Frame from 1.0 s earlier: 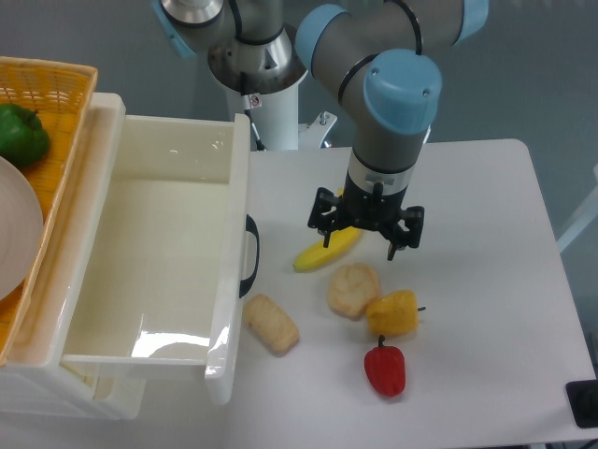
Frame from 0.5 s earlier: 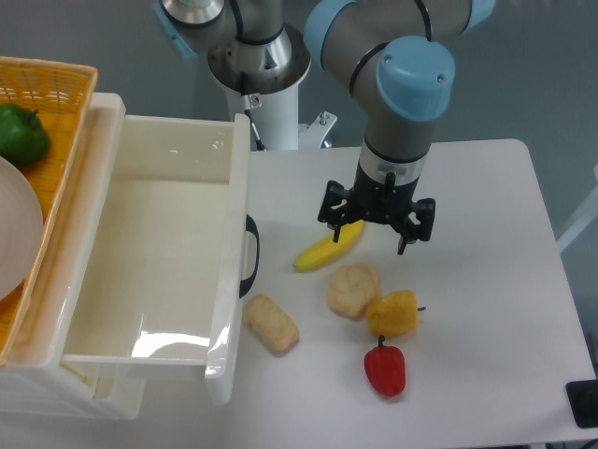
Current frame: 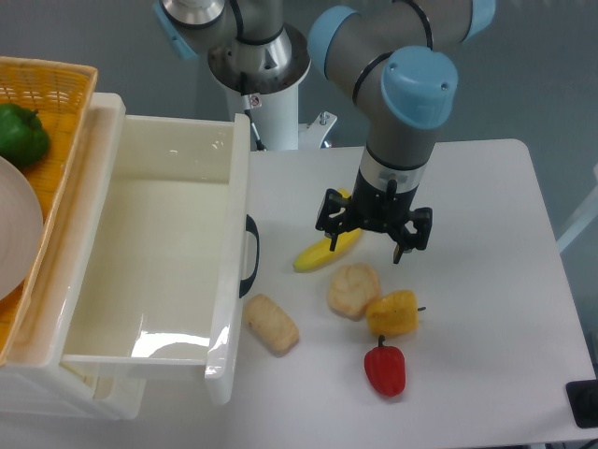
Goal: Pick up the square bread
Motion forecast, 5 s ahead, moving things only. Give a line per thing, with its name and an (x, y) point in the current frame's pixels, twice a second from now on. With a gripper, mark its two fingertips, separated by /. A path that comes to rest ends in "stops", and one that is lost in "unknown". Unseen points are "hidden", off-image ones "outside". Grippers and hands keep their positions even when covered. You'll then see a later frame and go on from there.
rectangular tan bread: (271, 324) (271, 324) (271, 324) (271, 324) (271, 324) (271, 324) (271, 324) (271, 324) (272, 323) (277, 322) (288, 317)
gripper: (392, 259)/(333, 247) (393, 267)/(337, 256) (369, 280)/(317, 278) (350, 290)/(301, 300) (339, 306)/(291, 319) (317, 318)/(269, 329) (309, 323)/(261, 332) (307, 325)/(258, 334) (304, 327)/(261, 334) (290, 329)/(282, 331) (295, 327)/(290, 327)

